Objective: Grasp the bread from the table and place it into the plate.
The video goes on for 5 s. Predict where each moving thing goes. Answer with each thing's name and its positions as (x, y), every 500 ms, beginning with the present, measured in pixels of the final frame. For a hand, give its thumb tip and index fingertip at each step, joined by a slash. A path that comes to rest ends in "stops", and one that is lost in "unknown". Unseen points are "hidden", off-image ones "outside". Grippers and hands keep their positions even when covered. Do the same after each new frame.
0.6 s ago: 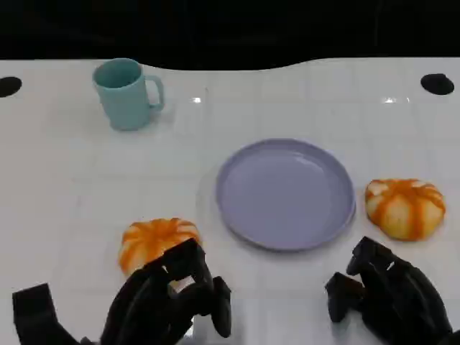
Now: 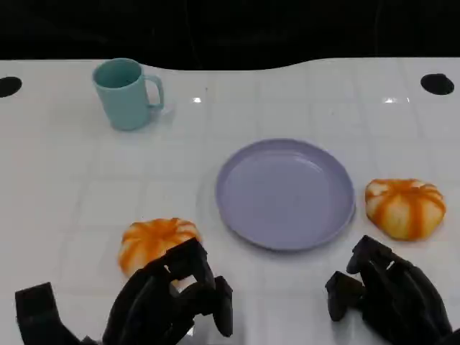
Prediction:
orange-striped bread bun: (160, 253) (160, 253) (160, 253) (160, 253) (160, 253) (161, 249) (163, 239) (161, 235) (164, 221) (190, 174) (237, 144)
left robot hand: (227, 335)/(217, 295) (207, 323)/(213, 265) (187, 311)/(210, 235) (170, 302)/(206, 213) (162, 300)/(199, 225) (159, 291)/(194, 228) (164, 275)/(194, 218) (166, 265)/(185, 227) (170, 252)/(185, 213) (195, 208)/(209, 167) (240, 180)/(256, 137)

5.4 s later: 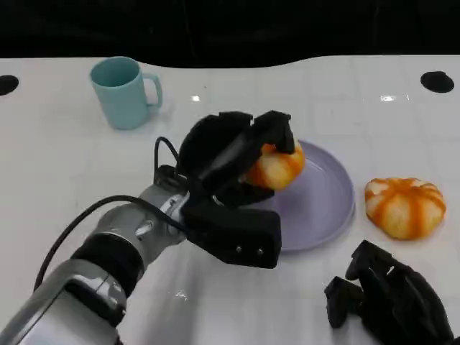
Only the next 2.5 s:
orange-striped bread bun: (270, 160) (262, 199) (264, 205) stops
left robot hand: (273, 193)/(291, 152) (272, 211)/(305, 152) (264, 206)/(306, 138) (265, 215)/(285, 176) (248, 294)/(243, 251) (235, 337)/(220, 291)

